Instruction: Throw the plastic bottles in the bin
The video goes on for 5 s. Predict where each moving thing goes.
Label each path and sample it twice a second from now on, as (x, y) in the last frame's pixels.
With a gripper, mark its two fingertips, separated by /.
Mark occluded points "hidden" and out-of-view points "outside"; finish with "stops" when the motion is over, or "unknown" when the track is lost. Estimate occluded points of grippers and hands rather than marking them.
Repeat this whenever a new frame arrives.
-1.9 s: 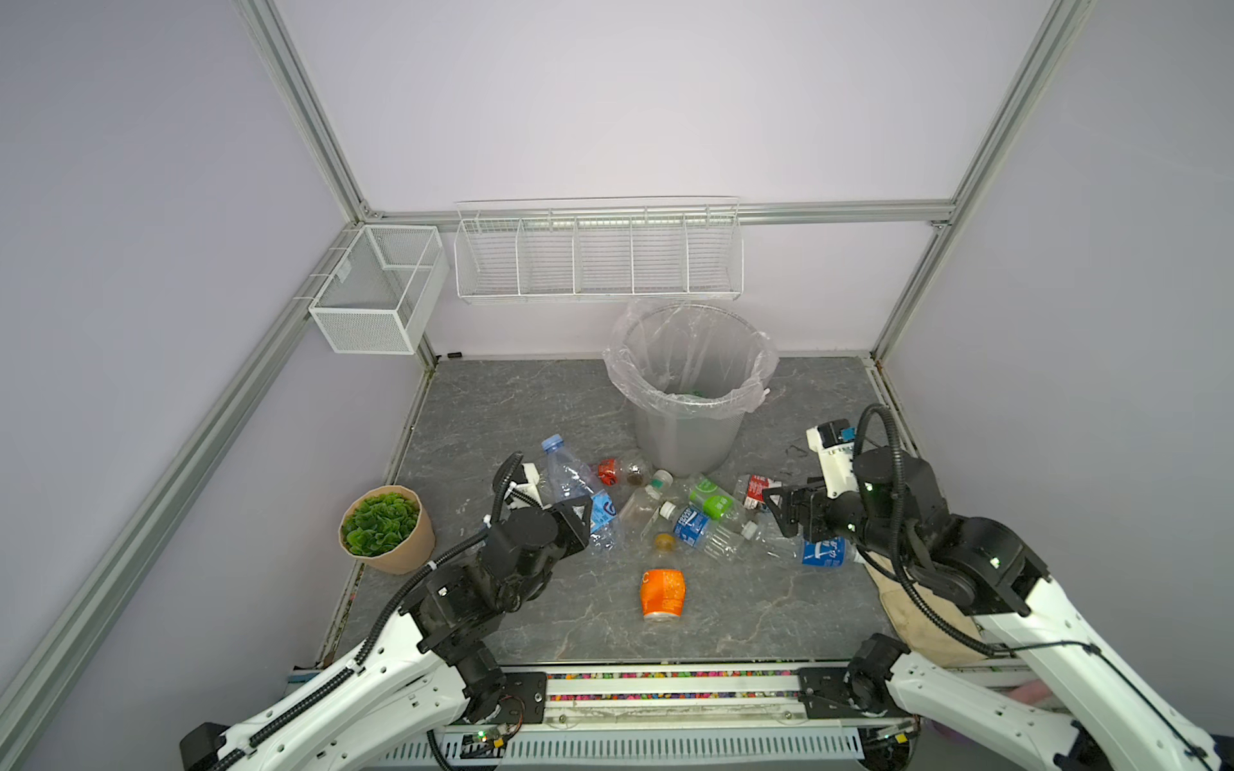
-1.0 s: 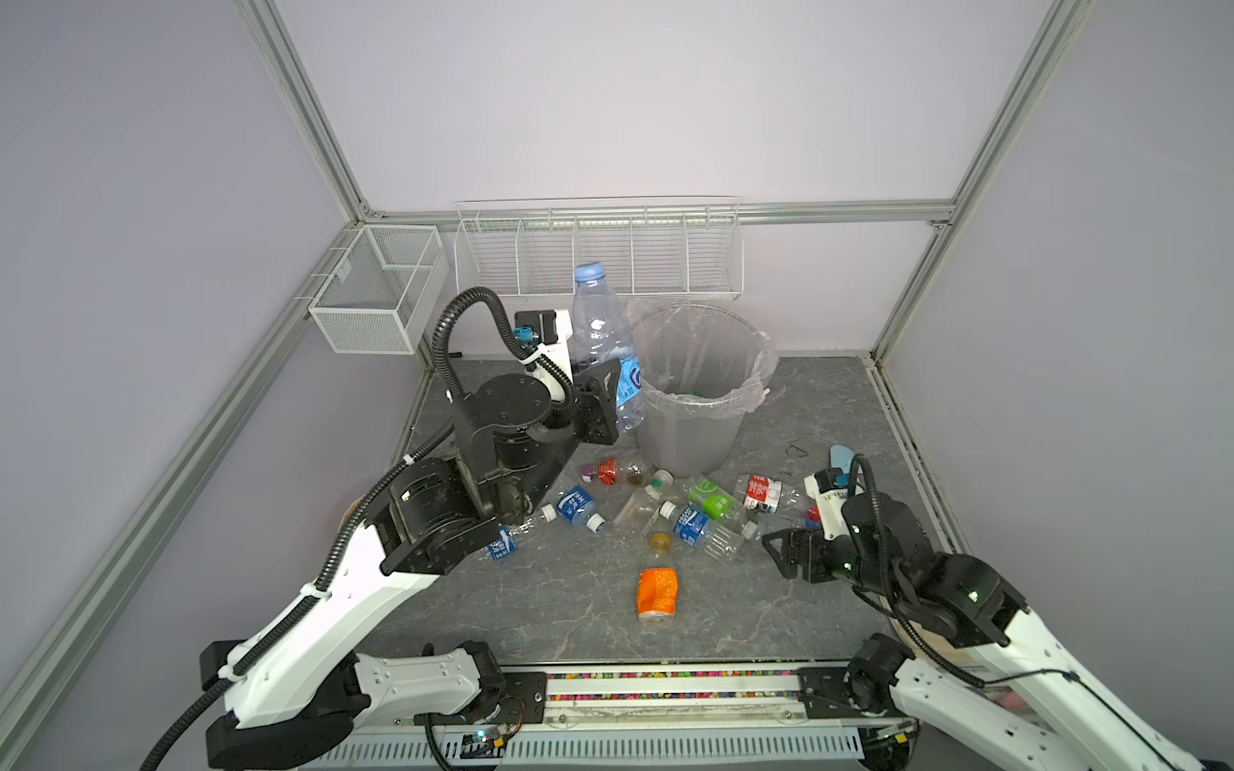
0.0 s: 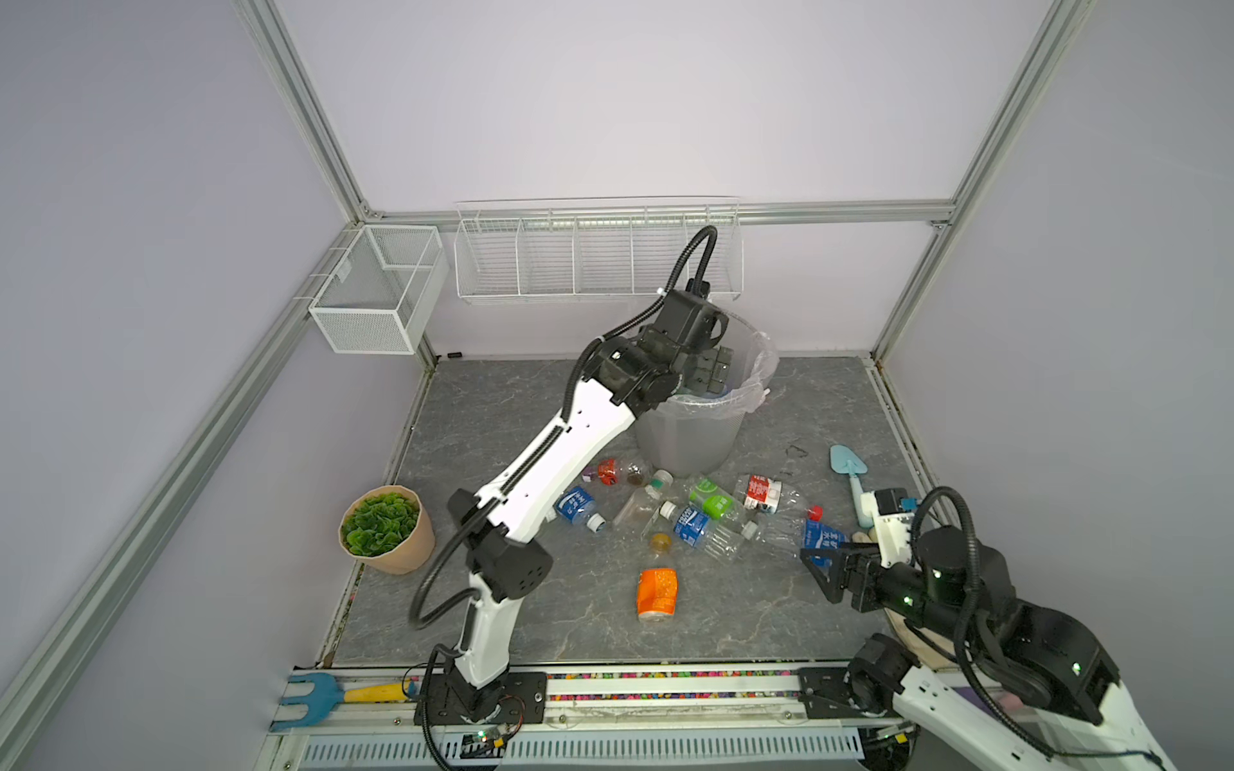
blue-label water bottle with white cap: (511, 534) (511, 534) (511, 534) (511, 534) (515, 533) (528, 529) (539, 521) (540, 526) (542, 526) (529, 528) (510, 487)
robot's left gripper: (666, 341)/(723, 358) (545, 338)/(617, 344) (471, 505)/(522, 476) (473, 537)/(511, 497) (469, 547)/(502, 504) (490, 554)/(521, 512) (515, 541)/(548, 504) (503, 540)/(543, 507) (514, 543)/(550, 515) (527, 550)/(542, 538) (515, 509)/(530, 497)
robot's right gripper: (801, 552)/(840, 548) (800, 556)/(839, 553) (788, 562)/(825, 558) (794, 568)/(830, 565) (801, 574)/(837, 571) (798, 574)/(834, 573) (778, 560)/(814, 559) stops

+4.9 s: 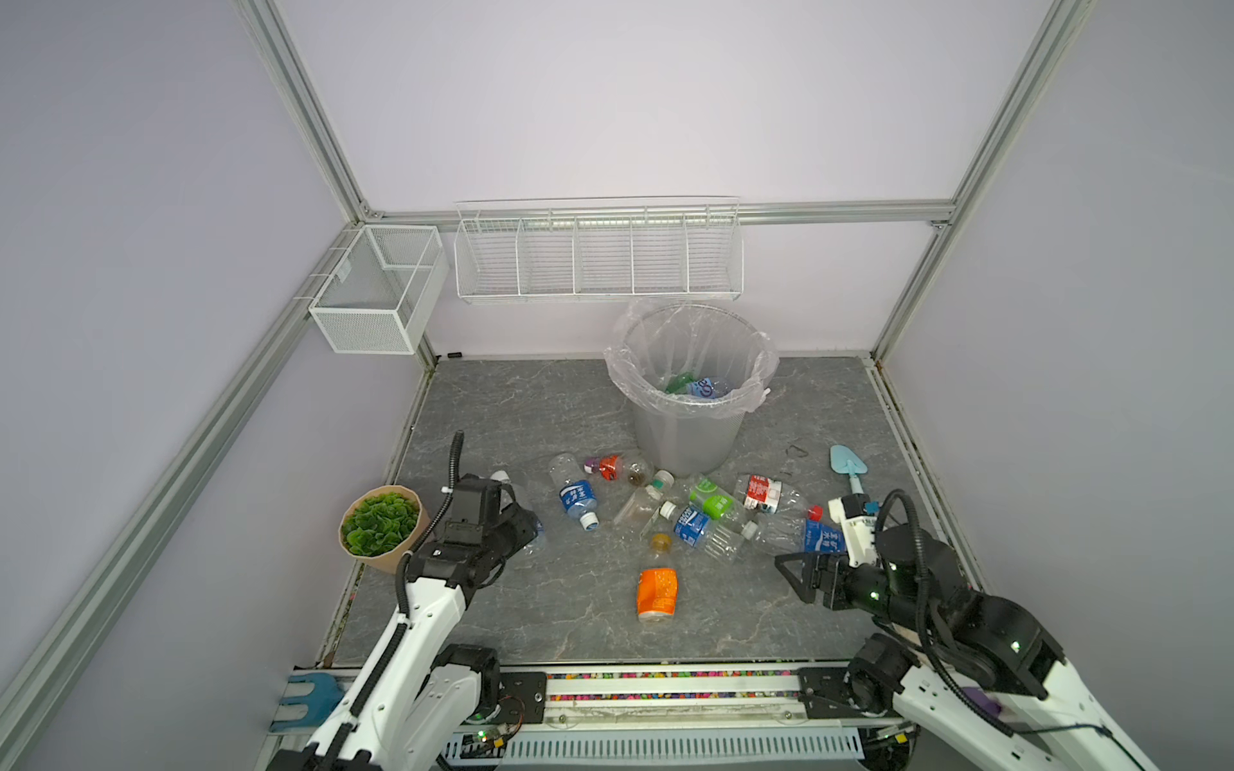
blue-label water bottle with white cap: (517, 511) (490, 420) (436, 403) (443, 397) (418, 374) (519, 264) (631, 341) (689, 382) stops
robot's left gripper: (518, 530)/(533, 518) (496, 437)/(512, 428) (443, 416)/(464, 410) (451, 410)/(471, 405) (432, 381)/(453, 378) (531, 284)/(549, 280) (634, 329)/(685, 329) (601, 279)/(661, 276) (552, 303)/(613, 304) (515, 387)/(568, 397) (503, 421)/(552, 431)
robot's right gripper: (776, 560)/(811, 560) (774, 561)/(810, 562) (774, 561)/(809, 563) (773, 561)/(809, 563) (773, 561)/(809, 563) (774, 561)/(810, 563) (792, 565)/(827, 567) (798, 569)/(834, 573) (788, 558)/(825, 572) (774, 553)/(796, 588) (794, 544)/(806, 585)

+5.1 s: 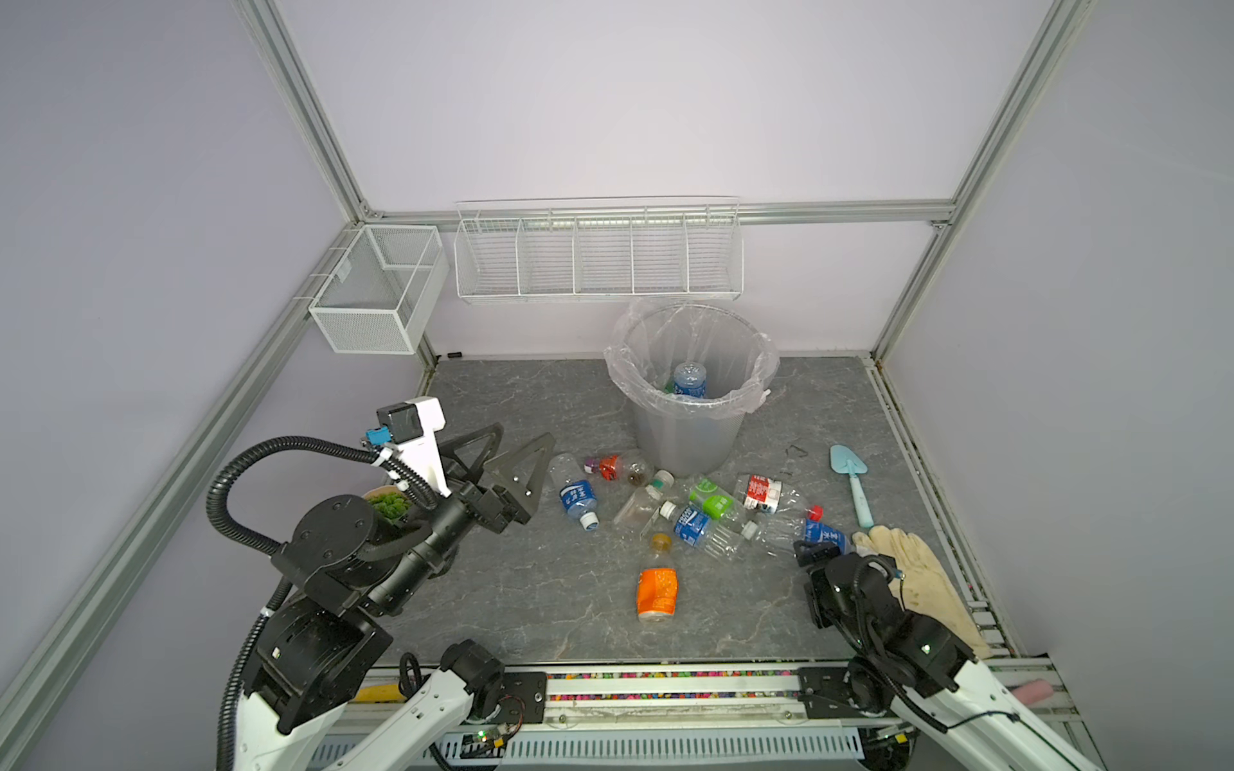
large Pocari Sweat bottle: (812, 544) (812, 544) (812, 542) (814, 532) (816, 522) (818, 500) (798, 405) (730, 340) (722, 289) (703, 326) (691, 380)
robot's left gripper: (502, 427)/(550, 437) (493, 446)/(540, 456) (491, 450)/(538, 459) (484, 456)/(531, 463) (480, 460)/(529, 467) (495, 468)/(544, 474) (520, 512)/(565, 511) (520, 518)/(563, 516) (520, 519)/(563, 516) (518, 519)/(561, 517) (507, 525)/(551, 524)
robot's right gripper: (797, 543)/(807, 584) (799, 540)/(806, 581) (793, 529)/(800, 571) (781, 515)/(787, 551) (790, 533)/(791, 539) (818, 514)/(820, 521) (794, 422)/(799, 425) (728, 361)/(735, 360) (723, 297)/(732, 293) (734, 292)/(746, 291) (697, 325)/(747, 321)

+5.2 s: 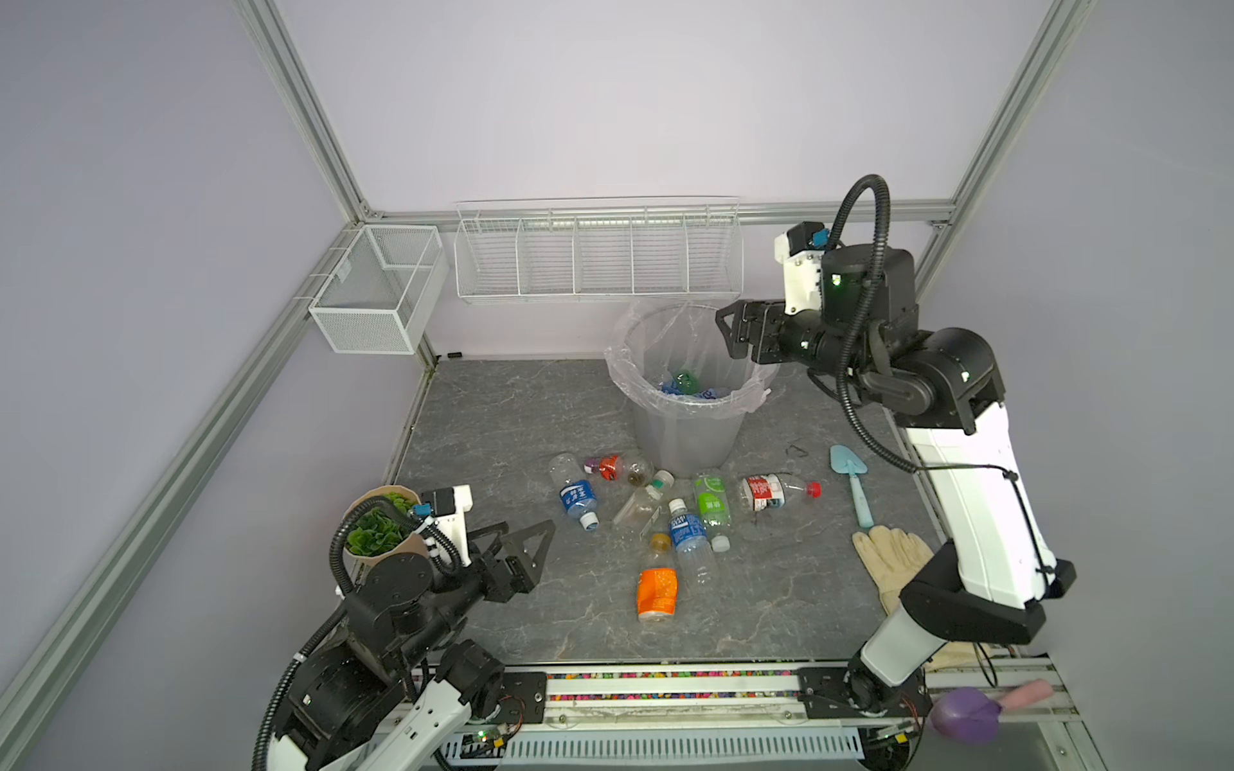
orange-label bottle: (657, 578) (657, 578) (657, 578) (658, 578) (659, 577) (658, 573) (653, 566) (649, 559) (638, 528) (617, 459) (661, 396)
robot's left gripper: (508, 526)/(552, 524) (531, 543)/(576, 537) (584, 577)/(631, 580) (617, 580)/(664, 584) (626, 586)/(674, 590) (634, 587)/(682, 591) (643, 585)/(680, 588) (631, 586)/(669, 589) (621, 551)/(662, 553) (597, 474)/(643, 480) (576, 372)/(634, 381)
robot's right gripper: (718, 316)/(769, 313) (721, 371)/(771, 365) (726, 426)/(773, 420) (736, 474)/(781, 469) (736, 491)/(779, 489) (741, 492)/(783, 491) (748, 492)/(791, 491) (751, 496)/(794, 495) (752, 500)/(795, 499) (751, 504)/(794, 504) (759, 510)/(801, 511)

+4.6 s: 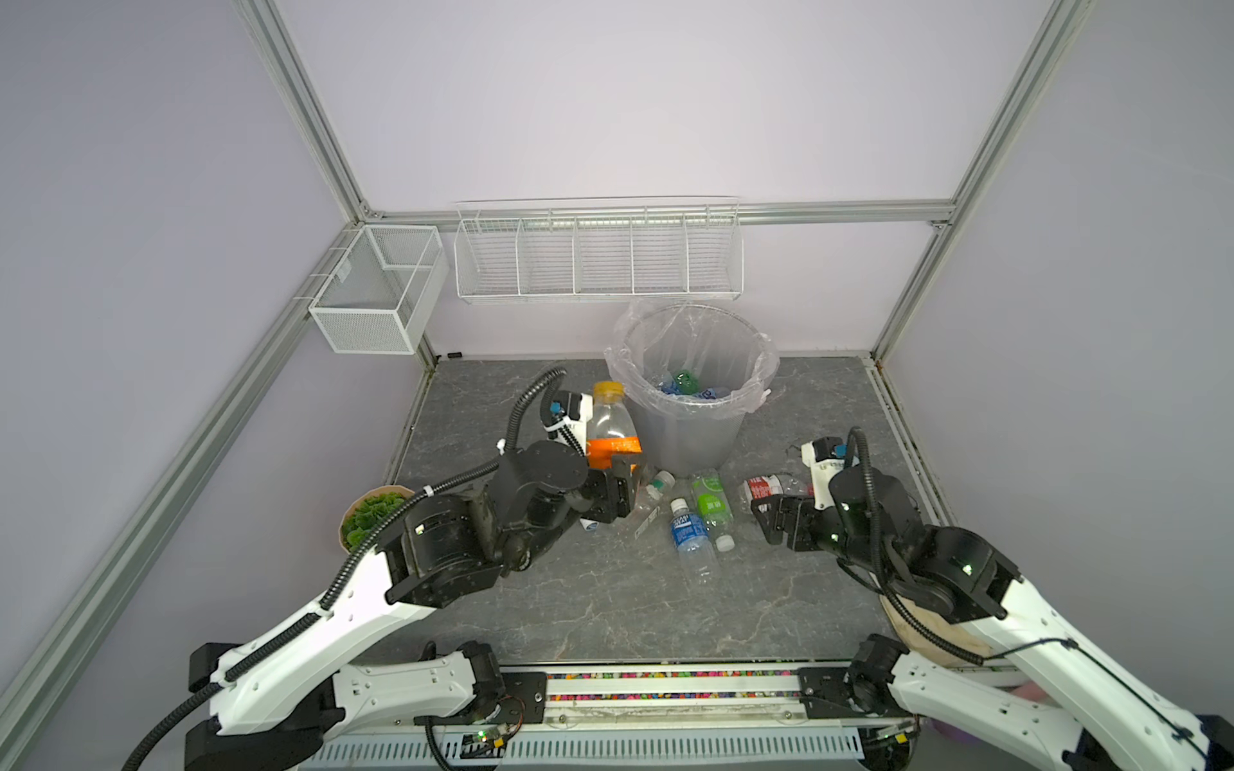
orange-label bottle: (613, 445) (673, 384) (712, 347) (692, 376) stops
small Pocari Sweat bottle: (692, 542) (692, 542) (692, 542) (692, 542) (692, 542) (692, 542) (692, 541) (687, 534) (679, 496) (708, 431) (733, 376)
robot's left gripper: (591, 453)/(640, 460) (585, 354)/(643, 364) (681, 315)/(704, 317) (634, 315)/(671, 318) (574, 411)/(618, 418) (535, 501)/(578, 504) (530, 515)/(574, 518) (527, 525)/(569, 525) (538, 533)/(579, 532) (550, 539)/(591, 540) (554, 540)/(595, 540)
robot's right gripper: (752, 504)/(795, 504) (760, 511)/(801, 512) (768, 513)/(810, 515) (779, 520)/(821, 522) (731, 531)/(774, 528) (676, 543)/(718, 535) (664, 556)/(706, 546) (680, 553)/(696, 548) (674, 512)/(691, 503) (695, 446)/(714, 432) (720, 401)/(741, 385)

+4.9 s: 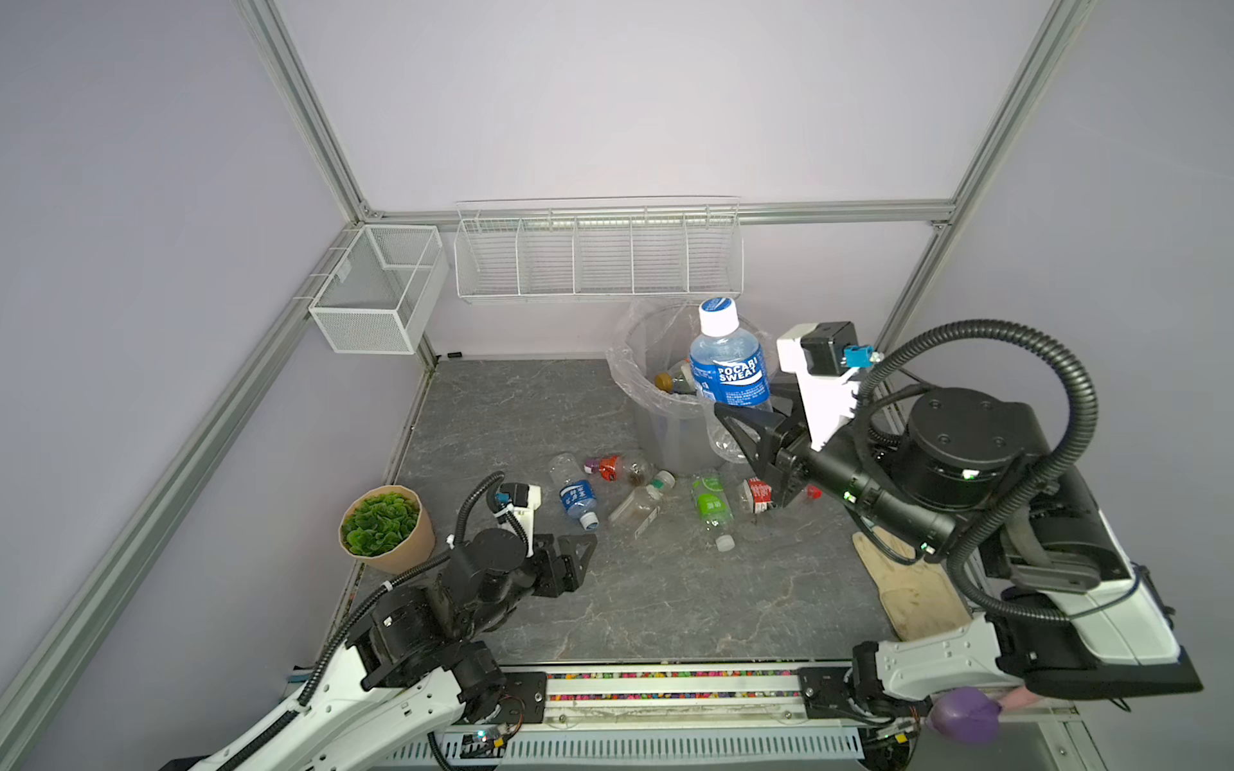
small Pocari Sweat bottle: (731, 380) (741, 363) (745, 342) (725, 312) hidden hidden hidden hidden hidden hidden hidden
robot's left gripper: (554, 539)/(594, 540) (555, 539)/(595, 540) (556, 540)/(597, 541) (565, 544)/(606, 548) (566, 543)/(609, 547) (571, 541)/(615, 546) (577, 540)/(621, 544) (574, 543)/(617, 547) (564, 548)/(607, 551) stops
robot's right gripper: (719, 405)/(740, 390) (724, 396)/(746, 380) (746, 350)/(770, 337) (686, 349)/(733, 340) (721, 356)/(773, 343) (735, 426)/(783, 412) (733, 480)/(778, 470) (717, 504)/(761, 498) (695, 515)/(737, 509) (691, 520)/(737, 515) (704, 519)/(729, 517)

